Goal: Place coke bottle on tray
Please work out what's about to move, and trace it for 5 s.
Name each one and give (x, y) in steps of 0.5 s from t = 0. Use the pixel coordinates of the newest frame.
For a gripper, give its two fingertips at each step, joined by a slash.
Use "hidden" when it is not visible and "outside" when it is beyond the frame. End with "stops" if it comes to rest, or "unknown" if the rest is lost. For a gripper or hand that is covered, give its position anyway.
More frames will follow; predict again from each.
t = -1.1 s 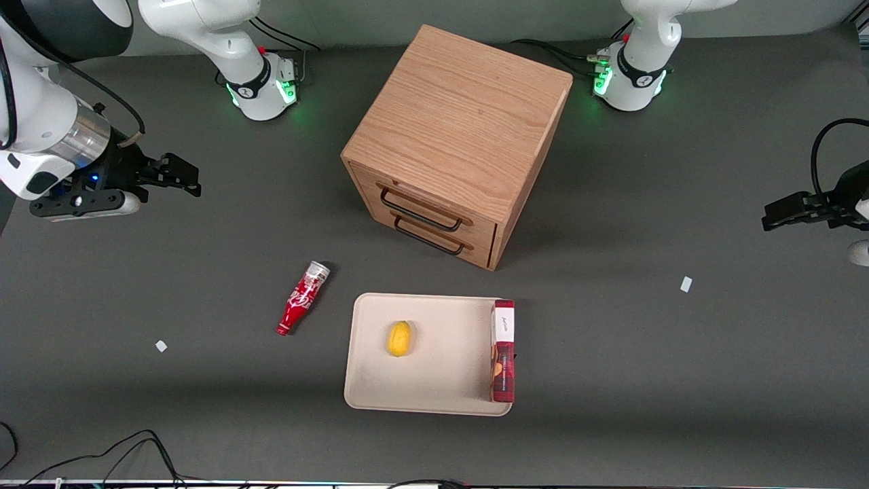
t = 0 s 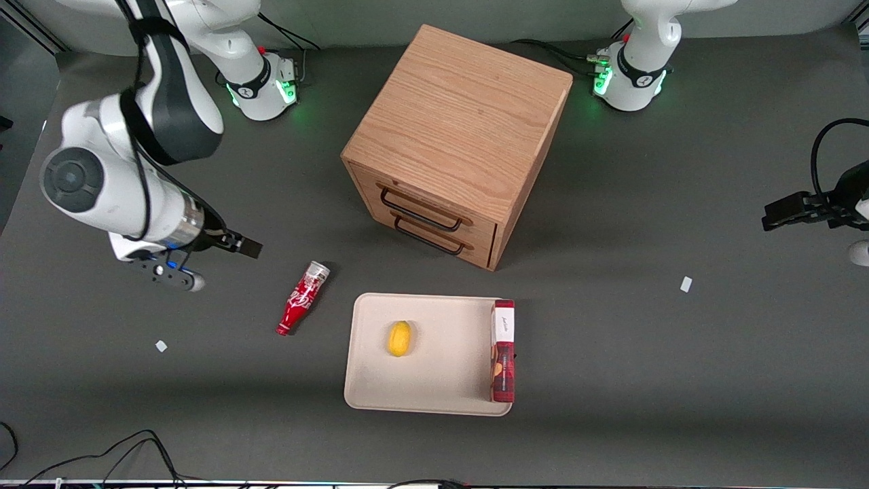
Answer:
red coke bottle: (304, 296) (304, 296) (304, 296) (304, 296) (304, 296) (304, 297) (301, 295) (268, 265) (275, 273) (307, 305) (340, 337)
gripper: (218, 238)/(258, 252) (264, 268)/(297, 284) (290, 282)/(318, 299) (295, 282)/(323, 298) (295, 281)/(324, 297) (303, 287)/(319, 296) (302, 287)/(318, 296) (270, 258)/(289, 268) (221, 216)/(245, 225) (262, 273)/(285, 282) (336, 324)/(358, 330)

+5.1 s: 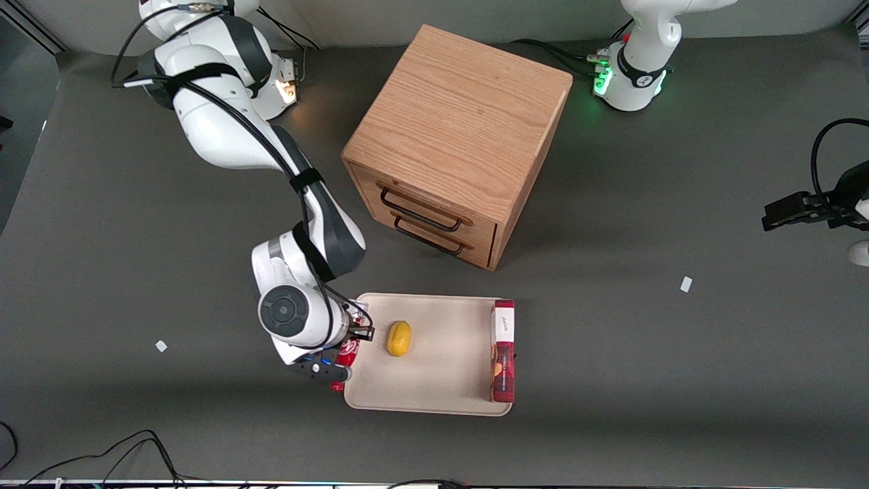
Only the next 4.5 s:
red coke bottle: (349, 346) (354, 350) (360, 354) (365, 355) stops
gripper: (342, 330)/(364, 334) (348, 340)/(368, 342) (354, 343)/(374, 344) (345, 343)/(382, 347) (345, 344)/(382, 347) (325, 332)/(366, 337) (270, 277)/(314, 282) (198, 205)/(244, 201) (141, 165)/(190, 159) (118, 160)/(168, 156)

